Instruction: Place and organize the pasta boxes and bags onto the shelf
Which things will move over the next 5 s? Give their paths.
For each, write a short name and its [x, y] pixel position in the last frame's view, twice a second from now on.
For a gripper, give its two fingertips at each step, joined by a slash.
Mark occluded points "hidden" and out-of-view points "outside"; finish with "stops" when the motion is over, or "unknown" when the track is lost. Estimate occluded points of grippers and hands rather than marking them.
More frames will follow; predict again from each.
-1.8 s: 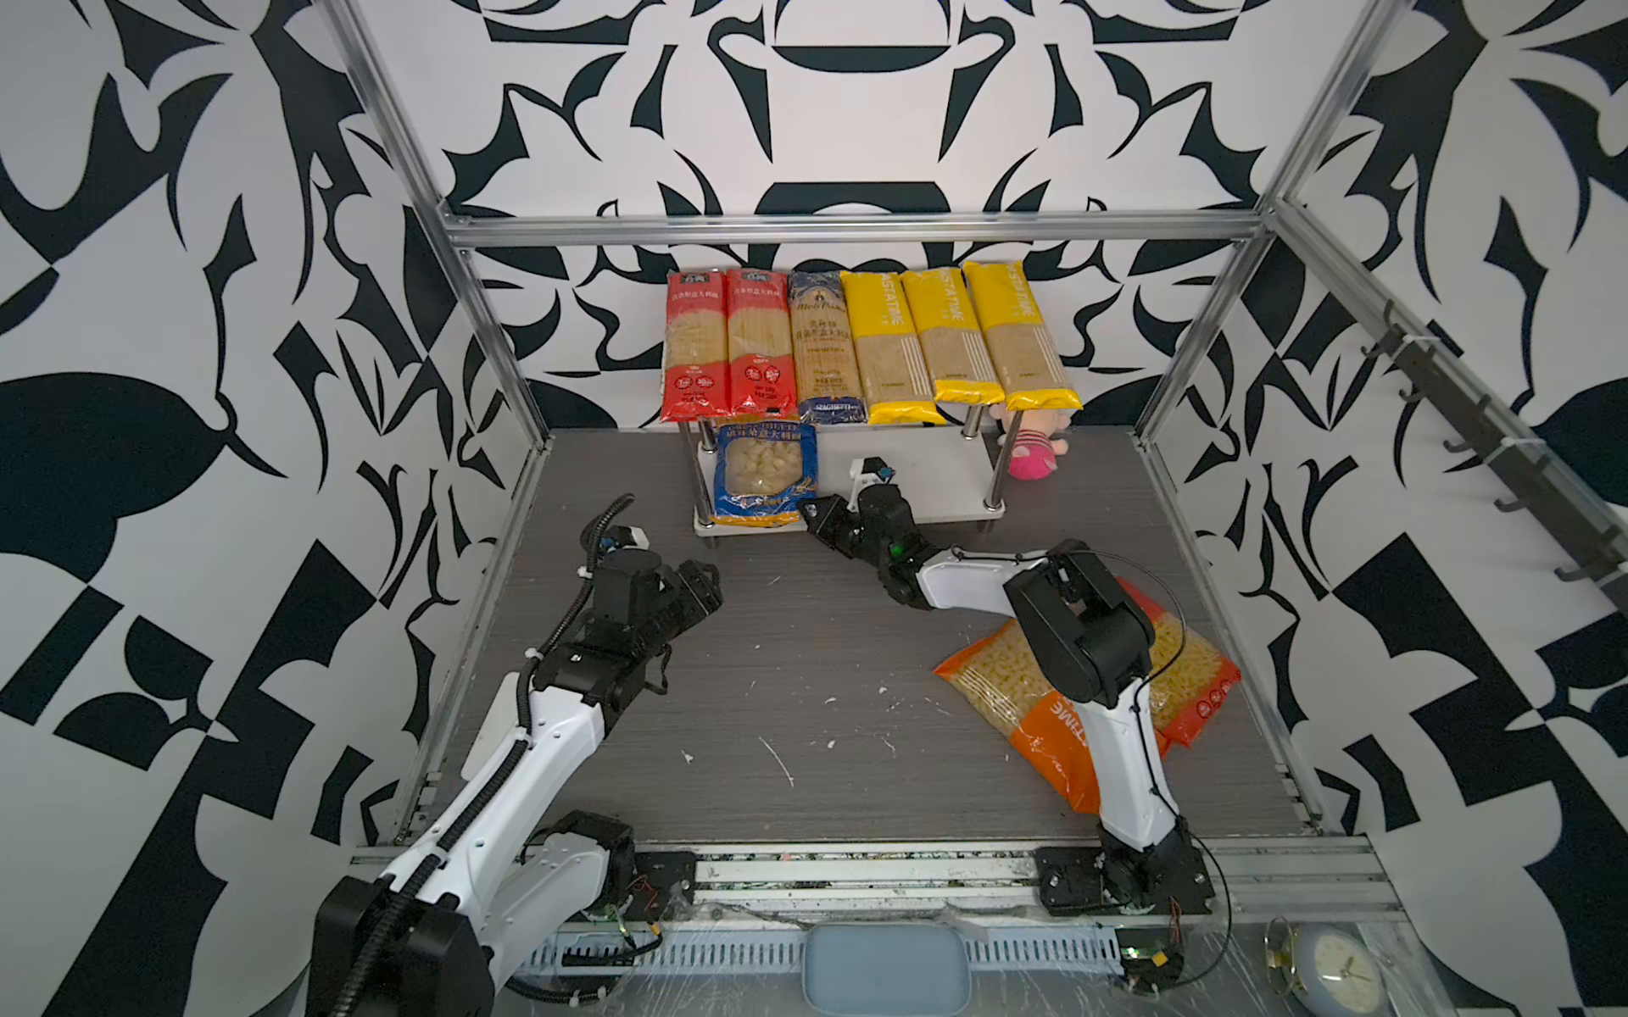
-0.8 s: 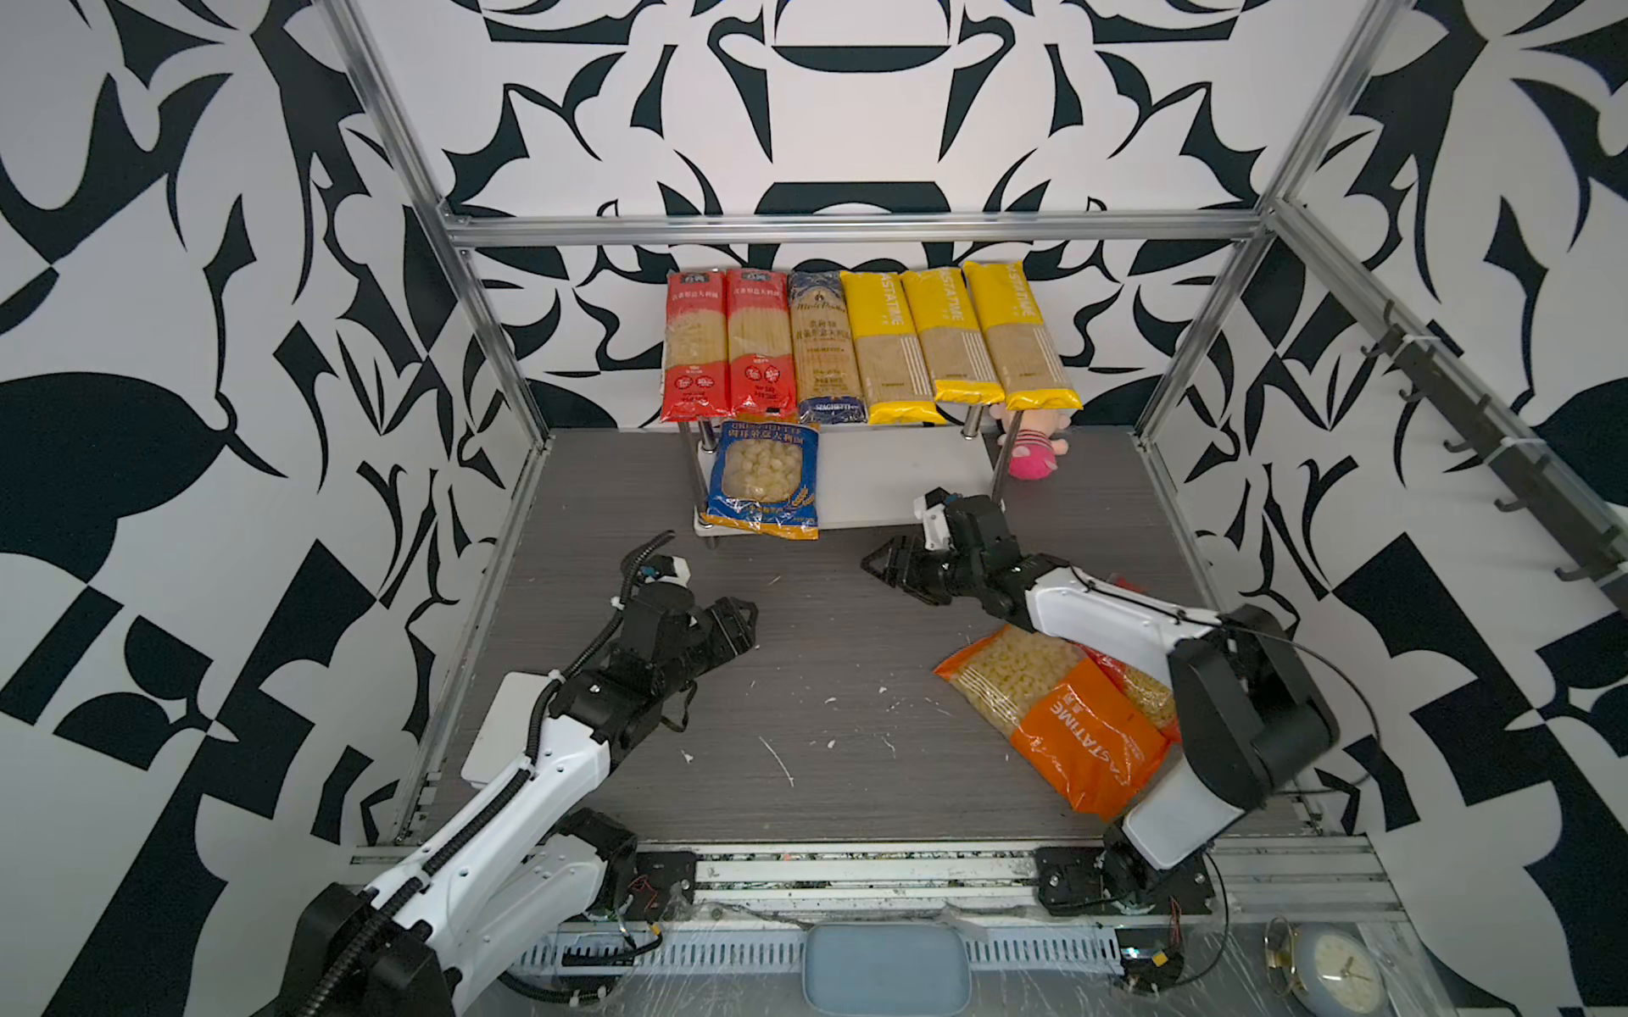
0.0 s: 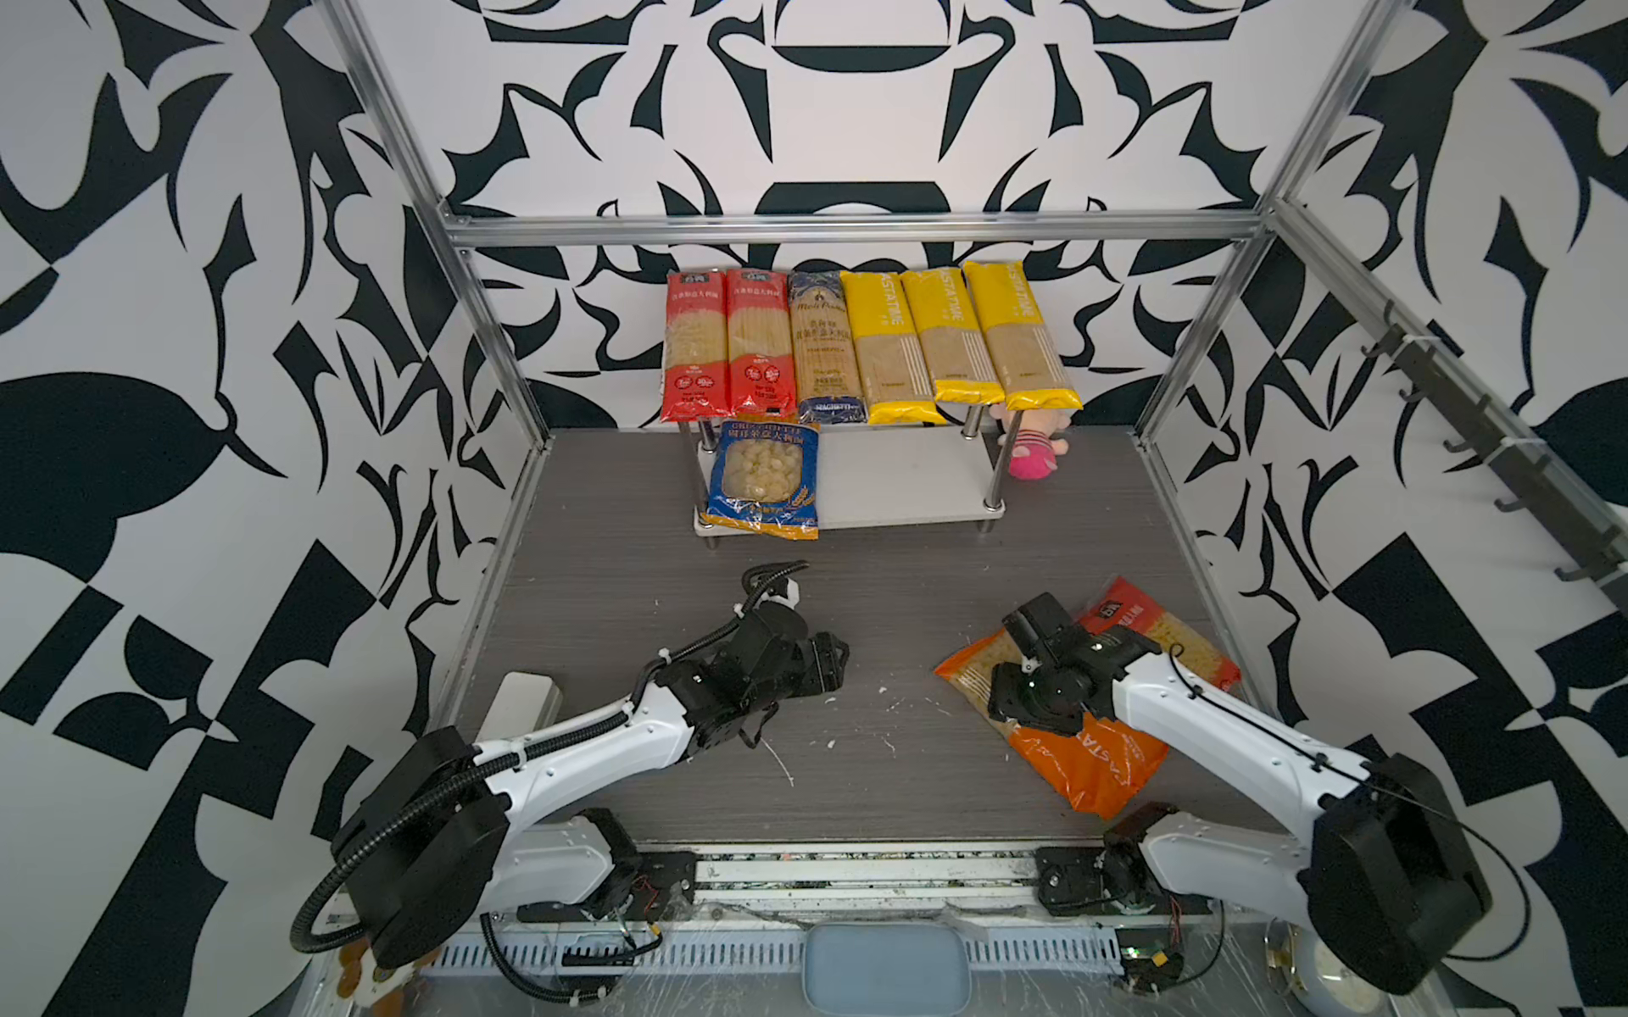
orange pasta bag: [1053, 714] [988, 688] [926, 671] [929, 669] [899, 669] [883, 667] [890, 666] [871, 681] [875, 665] [883, 643] [892, 621]
robot's left gripper: [804, 656]/[847, 650] [805, 655]/[847, 649] [821, 660]/[863, 658] [875, 714]/[915, 722] [844, 658]/[882, 662] [808, 593]/[848, 595] [811, 698]/[856, 690] [820, 677]/[863, 661] [814, 699]/[846, 690] [833, 688]/[847, 686] [859, 629]/[868, 630]
robot's right gripper: [990, 708]/[1031, 718] [920, 658]/[955, 668] [911, 608]/[943, 621] [959, 607]/[991, 621] [956, 680]/[987, 690] [894, 702]/[926, 709] [933, 638]/[968, 651] [899, 699]/[938, 712] [889, 677]/[924, 689] [894, 666]/[902, 669] [922, 622]/[926, 624]

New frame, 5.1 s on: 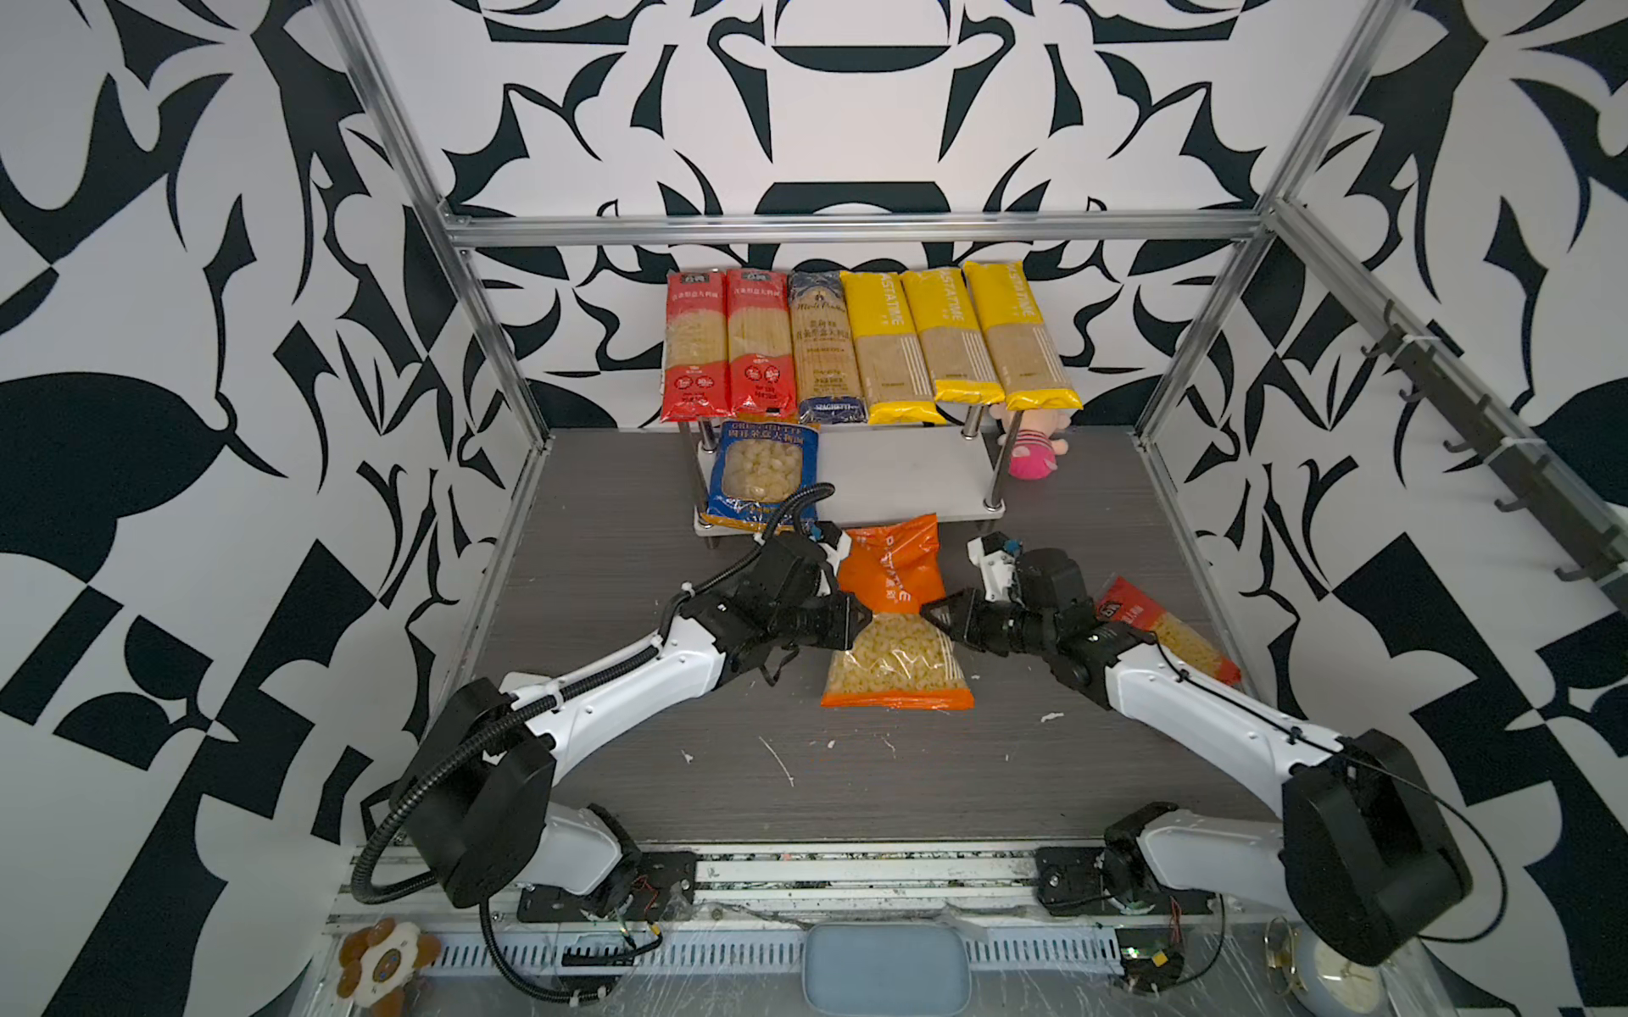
orange pasta bag: [893, 618] [870, 546] [850, 482] stops
robot's left gripper: [861, 616]/[870, 617] [842, 517]/[851, 519] [823, 466]/[832, 468] [821, 458]/[828, 459] [789, 463]/[824, 469] [764, 514]/[804, 518] [783, 545]/[825, 551] [796, 572]/[838, 577] [835, 608]/[877, 619] [878, 636]/[919, 651] [880, 637]/[921, 652]
robot's right gripper: [924, 613]/[929, 615] [898, 512]/[903, 514] [875, 460]/[884, 464] [893, 462]/[916, 471] [923, 518]/[949, 525] [1036, 599]/[1077, 613] [1119, 644]/[1166, 672] [1046, 669]/[1081, 693] [988, 630]/[1025, 651] [1163, 625]/[1205, 667] [1138, 642]/[1169, 677]

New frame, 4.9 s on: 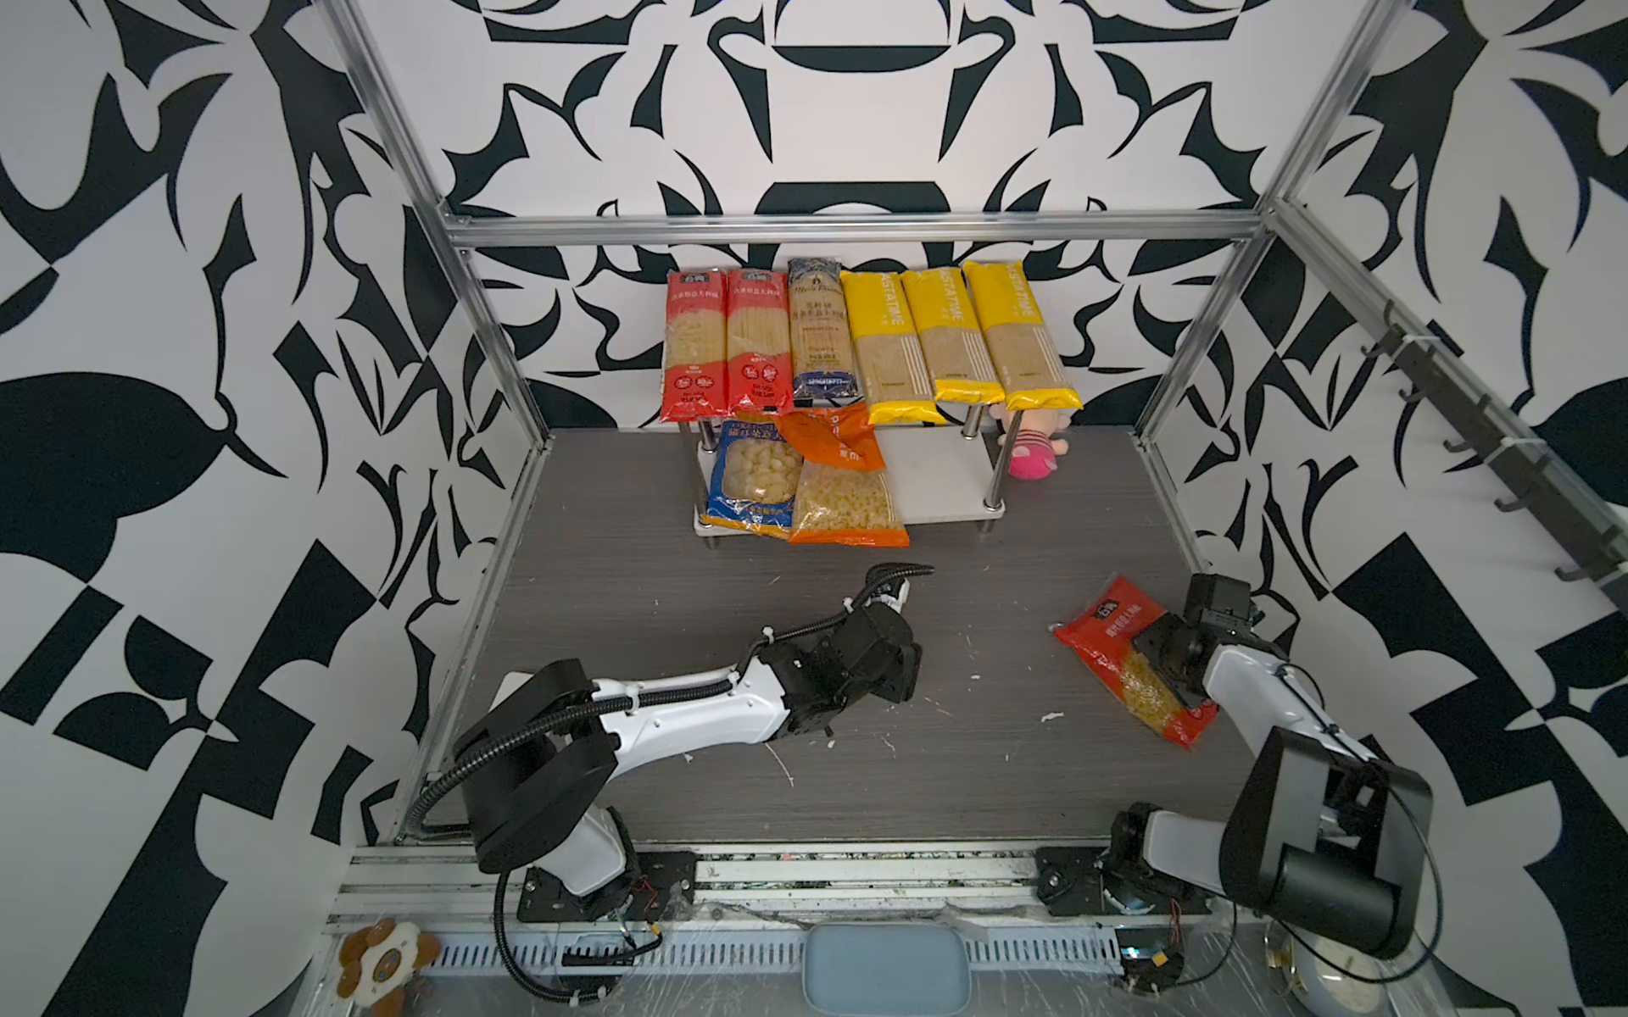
red pasta bag: [1147, 661] [1081, 639] [1017, 625] [977, 638] [979, 638] [979, 638] [976, 639] [970, 641] [961, 643] stops
robot's left gripper: [880, 637]/[921, 652] [879, 637]/[920, 652] [878, 636]/[920, 651] [884, 642]/[926, 656] [915, 692]/[953, 702] [930, 708]/[967, 720] [897, 651]/[935, 659] [896, 641]/[934, 650] [929, 685]/[966, 698] [897, 654]/[936, 665] [866, 650]/[909, 650]
robot's right gripper: [1146, 644]/[1177, 680] [1077, 627]/[1107, 658] [969, 626]/[998, 651] [939, 640]/[973, 660] [1017, 582]/[1049, 606] [1003, 578]/[1028, 600] [1022, 591]/[1056, 620] [1009, 657]/[1045, 694] [964, 616]/[997, 644] [973, 622]/[1013, 648] [982, 645]/[1025, 667]

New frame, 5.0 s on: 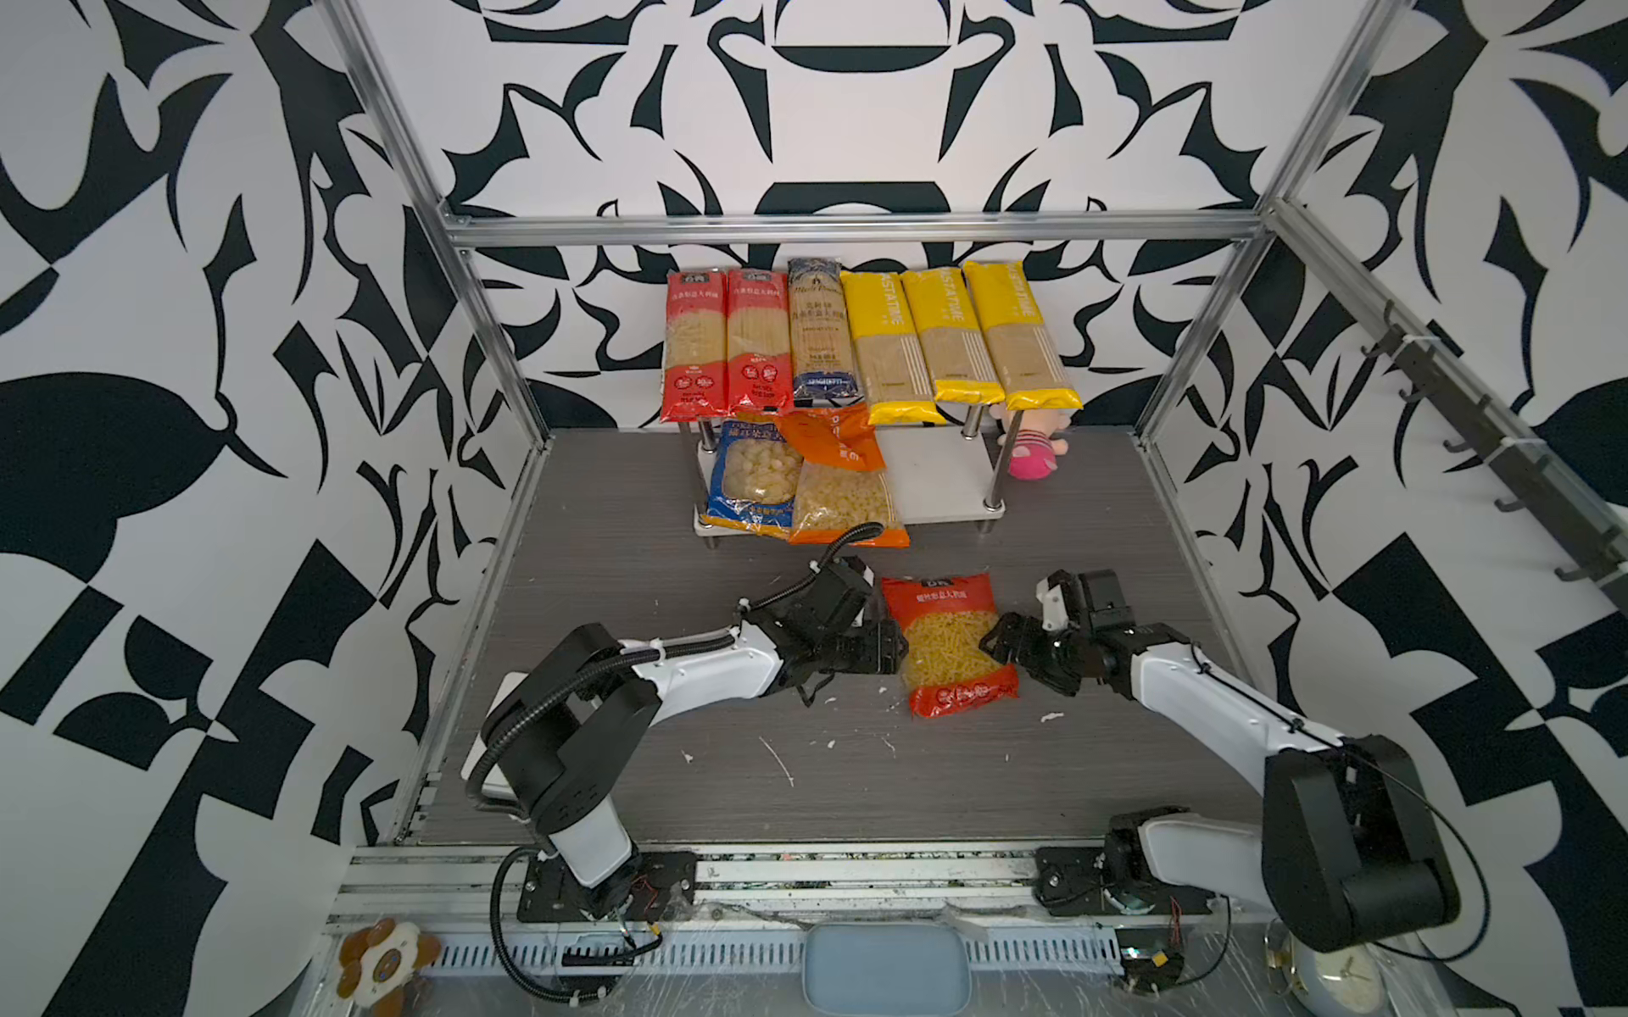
red pasta bag: [949, 643] [954, 643] [956, 643] [956, 643] [958, 608] [940, 537] [934, 502] [935, 485] stops
robot's left gripper: [865, 649]/[908, 649] [893, 651]/[934, 647] [915, 651]/[934, 649] [924, 648]/[931, 647] [933, 619]/[937, 620] [919, 541]/[923, 543] [906, 482]/[910, 483] [901, 477]/[905, 478] [905, 467]/[908, 468] [921, 463]/[928, 464] [882, 476]/[917, 486]
robot's right gripper: [982, 645]/[1026, 667] [971, 642]/[1009, 662] [970, 642]/[990, 653] [976, 639]/[983, 643] [985, 612]/[989, 613] [968, 525]/[971, 525] [948, 473]/[951, 473] [928, 478]/[964, 471] [961, 506]/[1006, 498] [1007, 538]/[1054, 538] [1011, 544]/[1055, 547]

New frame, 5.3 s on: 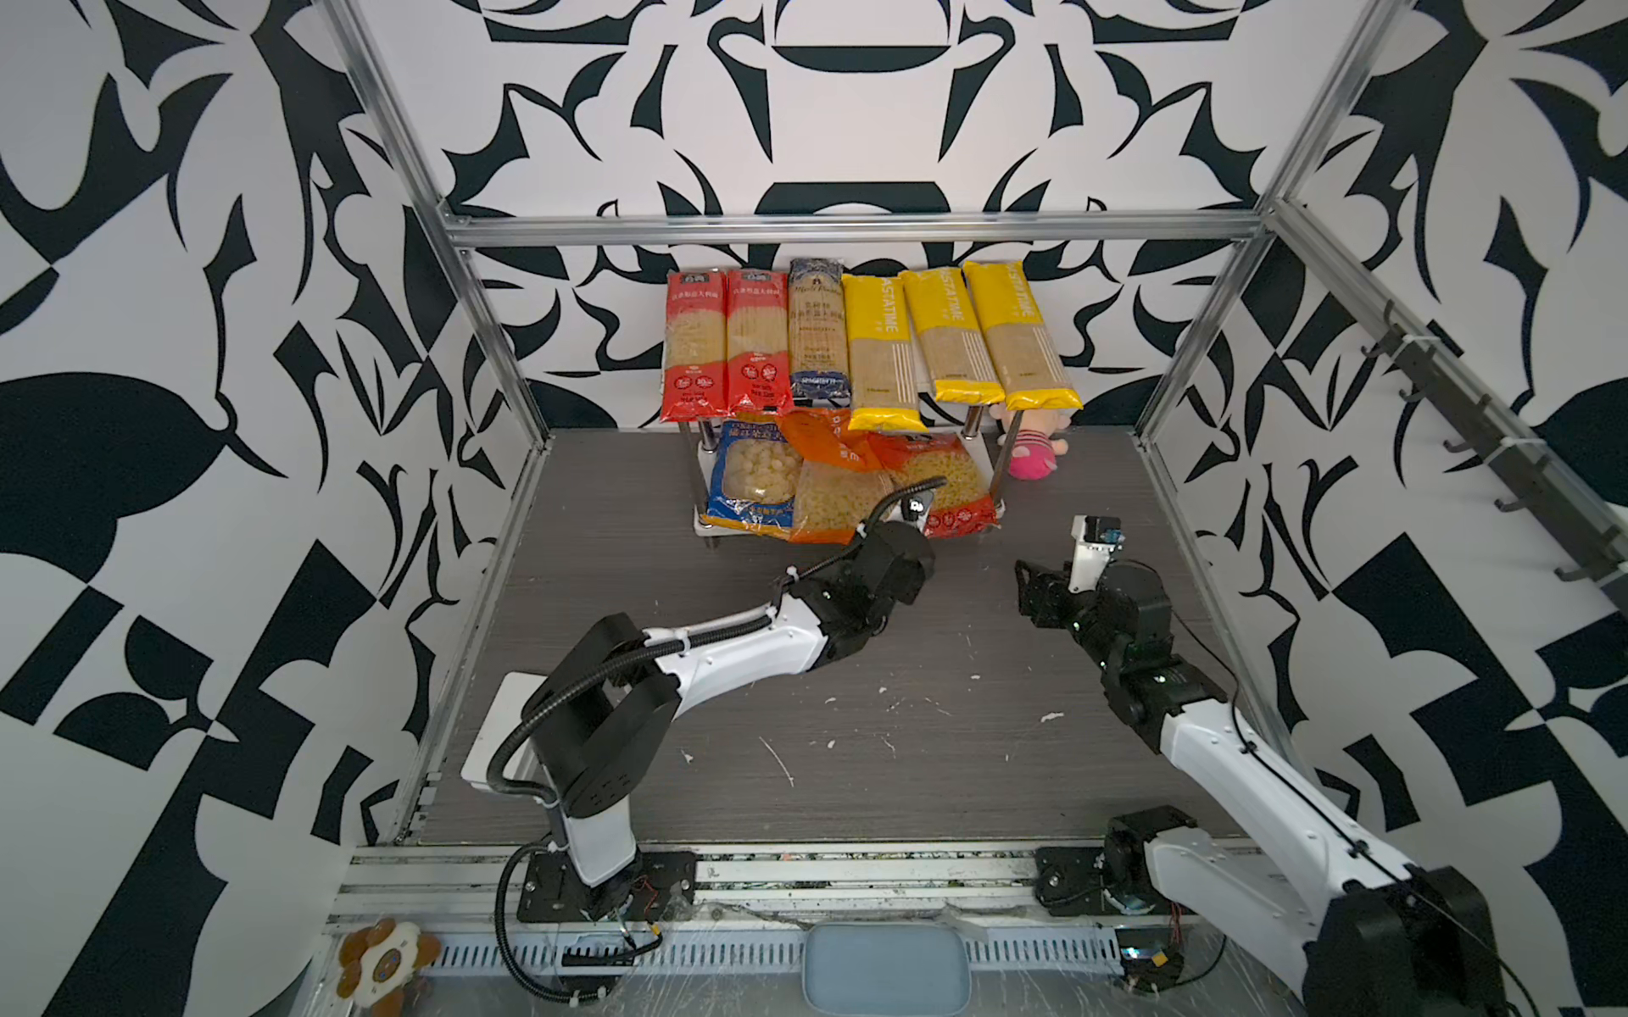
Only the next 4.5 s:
robot's left gripper: [880, 521]/[917, 539] [820, 579]/[860, 596] [726, 593]/[781, 609] [595, 585]/[652, 574] [565, 600]/[619, 582] [576, 588]/[630, 574] stops
robot's right gripper: [1018, 563]/[1062, 565] [1024, 588]/[1070, 593] [1035, 588]/[1081, 599] [1071, 597]/[1120, 610] [1064, 596]/[1117, 607] [1055, 583]/[1112, 593] stops

